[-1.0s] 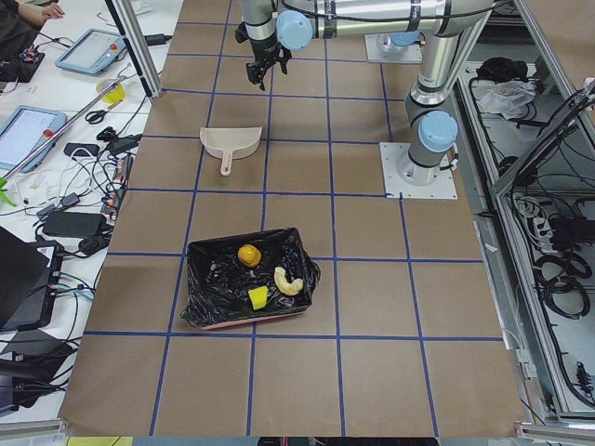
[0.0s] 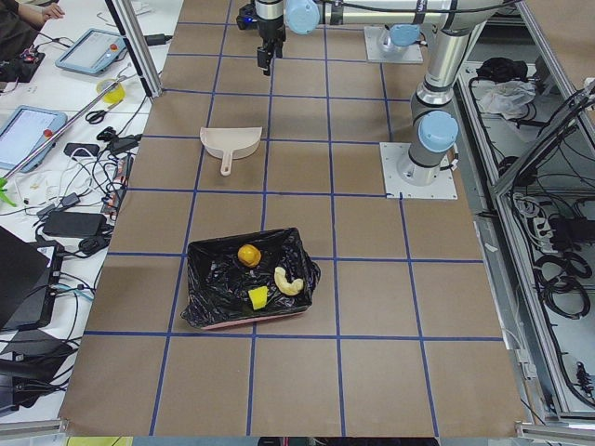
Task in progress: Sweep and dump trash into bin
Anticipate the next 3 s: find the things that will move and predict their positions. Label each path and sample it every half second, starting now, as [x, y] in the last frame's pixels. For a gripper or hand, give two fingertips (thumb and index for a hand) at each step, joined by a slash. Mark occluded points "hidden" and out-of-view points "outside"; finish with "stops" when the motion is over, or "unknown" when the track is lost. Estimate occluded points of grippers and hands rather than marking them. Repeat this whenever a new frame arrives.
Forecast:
human hand: [59, 7]/[65, 13] [59, 7]/[65, 13] outside outside outside outside [67, 3]/[76, 7]
robot's left gripper: [267, 75]/[279, 59] [279, 65]/[286, 48] stops

